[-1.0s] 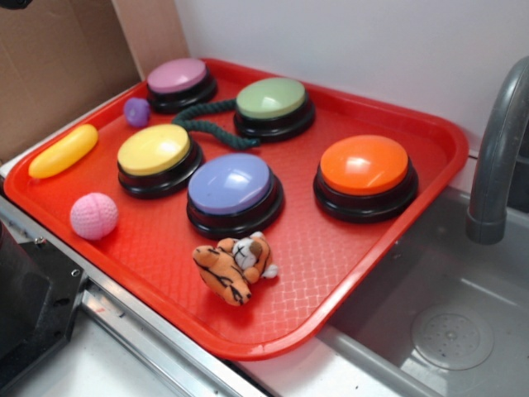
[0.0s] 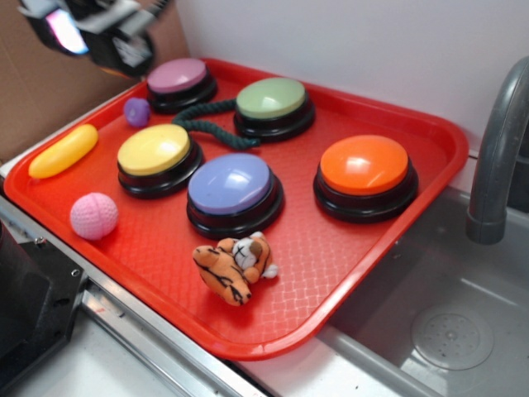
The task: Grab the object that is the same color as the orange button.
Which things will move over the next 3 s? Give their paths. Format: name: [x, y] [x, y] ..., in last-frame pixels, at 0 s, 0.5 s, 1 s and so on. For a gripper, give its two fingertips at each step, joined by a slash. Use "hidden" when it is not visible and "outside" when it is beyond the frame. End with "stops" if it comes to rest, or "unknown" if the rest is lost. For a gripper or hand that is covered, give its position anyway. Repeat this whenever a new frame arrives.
orange plush tiger: [234, 266] [234, 266] [234, 266] [237, 272] [218, 243] [169, 164] [140, 117]
black robot gripper: [76, 55]/[121, 72] [157, 175]/[213, 188] [197, 251]/[255, 262] [215, 260]/[259, 270] [202, 231]/[233, 239] [158, 152]/[186, 161] [132, 104]/[158, 114]

